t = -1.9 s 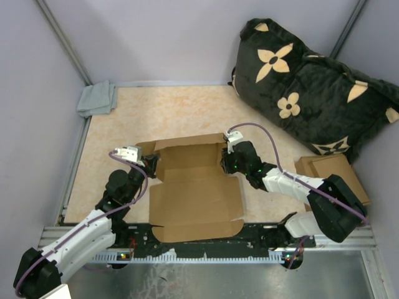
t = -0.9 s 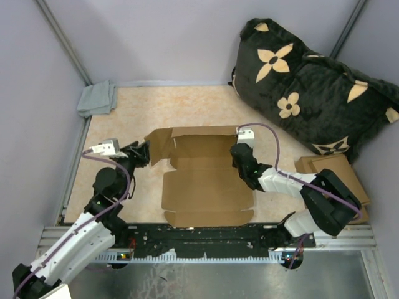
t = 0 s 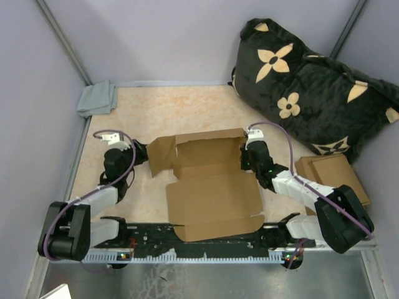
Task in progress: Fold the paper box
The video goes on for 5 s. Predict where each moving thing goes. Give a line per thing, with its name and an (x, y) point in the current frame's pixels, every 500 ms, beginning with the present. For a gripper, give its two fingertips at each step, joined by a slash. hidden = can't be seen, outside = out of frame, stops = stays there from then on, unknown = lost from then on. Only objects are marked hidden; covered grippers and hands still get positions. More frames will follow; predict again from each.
brown cardboard box: (210, 183) (211, 184) (210, 184) (209, 183) (207, 182) (205, 180) (205, 179) (204, 179) (195, 173) stops
robot's left gripper: (140, 148)/(151, 144) (151, 155)/(158, 157) (159, 162)/(165, 163) (169, 156)/(175, 160) (171, 149)/(178, 152) (174, 148)/(174, 148) (173, 144)/(173, 144) (169, 144)/(179, 145) (160, 151)/(175, 151) (150, 144)/(165, 143) (146, 150)/(160, 148)
robot's right gripper: (242, 157)/(242, 157) (239, 155)/(240, 155) (238, 155)/(239, 155) (237, 156)/(238, 156) (236, 156)/(237, 156) (237, 157)/(237, 157) (237, 155)/(237, 155) (233, 152)/(234, 152) (227, 151)/(229, 151) (219, 156)/(228, 158) (210, 122)/(224, 118)

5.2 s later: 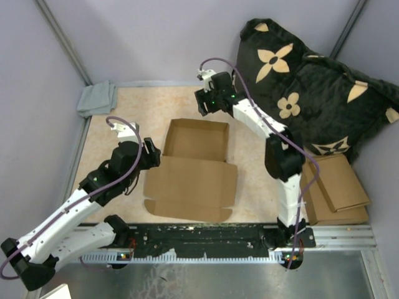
brown cardboard box: (193, 171) (193, 171) (193, 172) (189, 162) (183, 141) (185, 139) (185, 143) (186, 156) (185, 168) (183, 173) (189, 153)
robot's left gripper: (145, 152)/(159, 150) (146, 158)/(159, 156) (146, 159)/(159, 157) (148, 161)/(160, 159) (155, 160)/(167, 159) (158, 163)/(169, 162) (156, 167)/(167, 165) (155, 168)/(167, 165) (139, 145)/(151, 137) (134, 149)/(147, 141) (136, 156)/(149, 148)
robot's right gripper: (199, 111)/(210, 105) (195, 117)/(203, 109) (192, 126)/(200, 118) (201, 126)/(204, 124) (205, 164)/(220, 161) (217, 118)/(234, 114) (209, 122)/(221, 117) (223, 141)/(225, 141) (224, 171)/(229, 170) (218, 168)/(228, 166) (224, 165)/(224, 165)

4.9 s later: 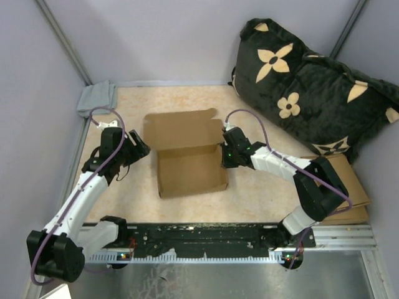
brown cardboard box: (188, 153) (196, 156) (198, 157) (198, 158) (197, 158) (196, 157) (194, 156) (193, 154) (192, 151) (193, 150) (197, 148)
robot's left gripper: (136, 155)/(148, 148) (141, 152)/(154, 145) (145, 146)/(157, 139) (157, 140)/(165, 136) (162, 138)/(166, 135) (162, 135)/(162, 135) (161, 134)/(161, 134) (160, 131)/(160, 131) (162, 127)/(162, 127) (163, 126)/(163, 126) (149, 118)/(160, 117)
robot's right gripper: (223, 165)/(223, 165) (233, 172)/(233, 172) (233, 172)/(233, 172) (229, 173)/(234, 173) (231, 159)/(231, 159) (239, 139)/(254, 143) (228, 135)/(239, 137) (227, 131)/(233, 131) (224, 123)/(228, 123) (228, 128)/(228, 128) (235, 120)/(235, 120)

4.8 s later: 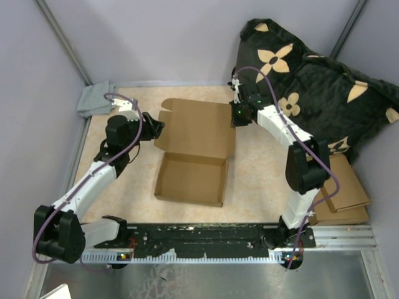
brown cardboard box: (195, 151) (203, 143) (202, 147) (200, 151) (200, 153) (196, 153) (195, 149) (196, 141) (195, 139) (194, 145) (194, 153)
robot's left gripper: (154, 123)/(164, 123) (148, 104)/(159, 105) (151, 123)/(161, 124) (150, 125)/(161, 127) (156, 126)/(158, 126) (159, 123)/(159, 123) (157, 119)/(157, 119) (159, 117)/(159, 117) (162, 111)/(162, 111) (159, 126)/(159, 126) (159, 139)/(159, 139)
robot's right gripper: (232, 125)/(232, 125) (237, 113)/(237, 113) (237, 121)/(237, 121) (235, 125)/(235, 125) (234, 126)/(234, 126) (232, 121)/(236, 120) (234, 129)/(238, 128) (231, 121)/(232, 121) (230, 121)/(230, 121) (227, 132)/(228, 132) (225, 139)/(226, 139)

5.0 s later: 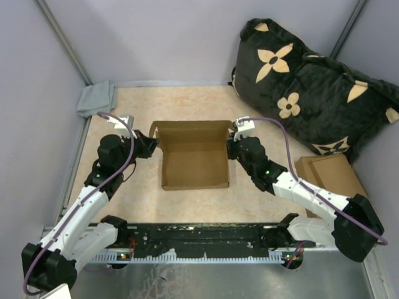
brown cardboard box: (194, 154) (194, 166) (194, 166) (192, 166) (193, 168) (193, 169) (195, 165) (196, 156) (196, 150) stops
robot's left gripper: (159, 140)/(159, 140) (154, 162)/(160, 161) (139, 169)/(146, 167) (148, 165)/(156, 162) (153, 160)/(162, 157) (156, 164)/(165, 161) (162, 160)/(169, 158) (165, 154)/(172, 151) (158, 146)/(163, 144) (162, 163)/(172, 161) (169, 170)/(179, 169)
robot's right gripper: (226, 141)/(227, 141) (222, 169)/(231, 166) (235, 181)/(244, 179) (229, 170)/(244, 170) (235, 146)/(253, 147) (220, 160)/(237, 160) (216, 158)/(229, 159) (212, 144)/(225, 144) (218, 129)/(237, 131) (222, 152)/(240, 151) (219, 165)/(238, 162)

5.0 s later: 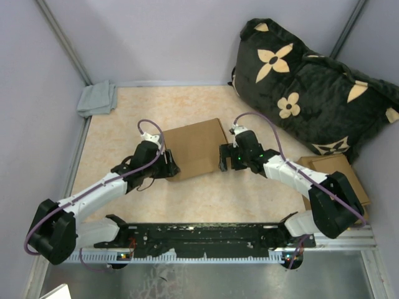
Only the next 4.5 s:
robot's left gripper: (168, 171)/(179, 170) (166, 175)/(177, 173) (169, 177)/(179, 175) (169, 178)/(180, 176) (167, 179)/(178, 178) (169, 180)/(178, 178) (169, 179)/(178, 177) (169, 179)/(178, 178) (169, 180)/(178, 178) (165, 183)/(175, 181)
robot's right gripper: (220, 166)/(238, 162) (221, 158)/(240, 154) (216, 160)/(233, 155) (214, 163)/(229, 158) (214, 164)/(228, 160) (216, 167)/(229, 163) (217, 168)/(230, 165) (216, 167)/(231, 164) (219, 168)/(235, 165) (221, 173)/(237, 170)

